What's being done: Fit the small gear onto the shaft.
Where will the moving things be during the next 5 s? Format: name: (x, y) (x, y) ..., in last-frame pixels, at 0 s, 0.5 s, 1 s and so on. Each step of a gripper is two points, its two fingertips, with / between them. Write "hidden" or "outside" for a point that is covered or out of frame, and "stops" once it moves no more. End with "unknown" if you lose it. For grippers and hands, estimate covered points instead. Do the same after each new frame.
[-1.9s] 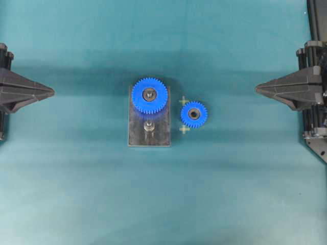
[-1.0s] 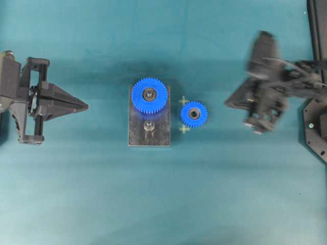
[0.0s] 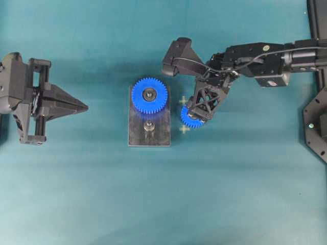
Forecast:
small blue gear: (194, 114) (194, 114) (194, 114) (188, 114) (167, 119) (149, 123) stops
robot's right gripper: (192, 114)/(204, 90) (194, 117)/(205, 94) (195, 115)/(202, 100) (193, 113)/(197, 103) (166, 120)/(170, 108) (148, 121)/(152, 109) (148, 121)/(152, 110) (146, 127)/(154, 104) (143, 114)/(145, 107) (151, 114)/(151, 113) (155, 121)/(155, 120)

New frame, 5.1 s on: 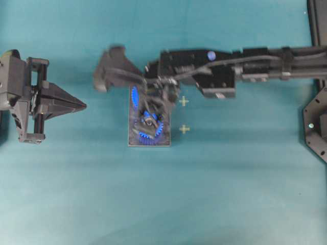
robot's right gripper: (150, 112)/(150, 112) (145, 110)/(145, 110) (164, 123)/(164, 122) (150, 113)/(151, 113) (156, 111)/(156, 111) (166, 128)/(166, 127) (147, 111)/(147, 111) (166, 139)/(167, 139) (141, 123)/(141, 122) (139, 139)/(147, 120) (142, 136)/(150, 116)

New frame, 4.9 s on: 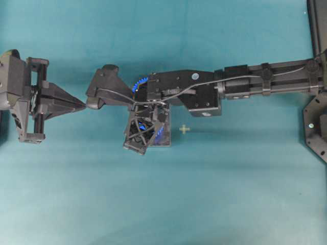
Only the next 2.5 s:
robot's right gripper: (139, 139)/(147, 119) (147, 125)/(153, 109) (167, 131)/(168, 130) (175, 121)/(176, 120) (196, 114)/(196, 114) (190, 113)/(190, 112)

